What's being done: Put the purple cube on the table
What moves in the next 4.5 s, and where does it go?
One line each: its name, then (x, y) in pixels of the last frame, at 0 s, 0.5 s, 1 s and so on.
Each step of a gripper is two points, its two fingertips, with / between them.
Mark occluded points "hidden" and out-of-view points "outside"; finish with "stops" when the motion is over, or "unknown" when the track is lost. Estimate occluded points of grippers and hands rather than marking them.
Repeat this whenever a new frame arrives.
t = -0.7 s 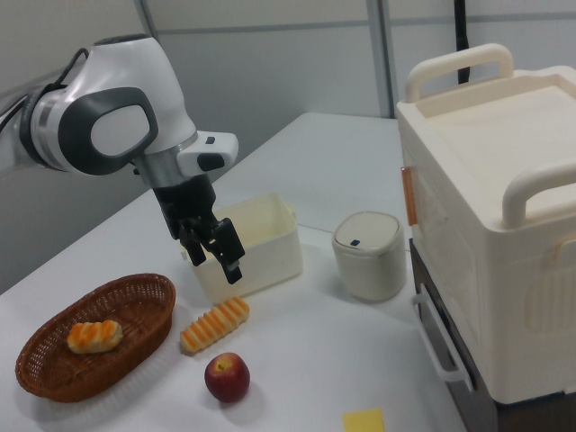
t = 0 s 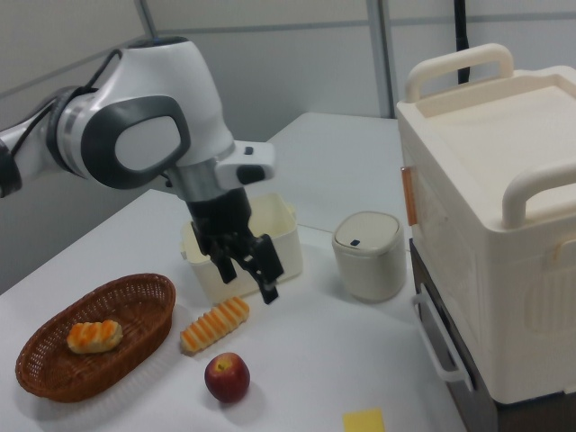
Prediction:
purple cube: hidden hidden hidden hidden hidden hidden (383, 430) (376, 419) (363, 395) (356, 382)
gripper: (270, 300)/(233, 282) (344, 365)/(290, 343) outside outside outside outside outside (379, 417)/(341, 415) (324, 352)/(277, 349) (271, 304)/(231, 299)

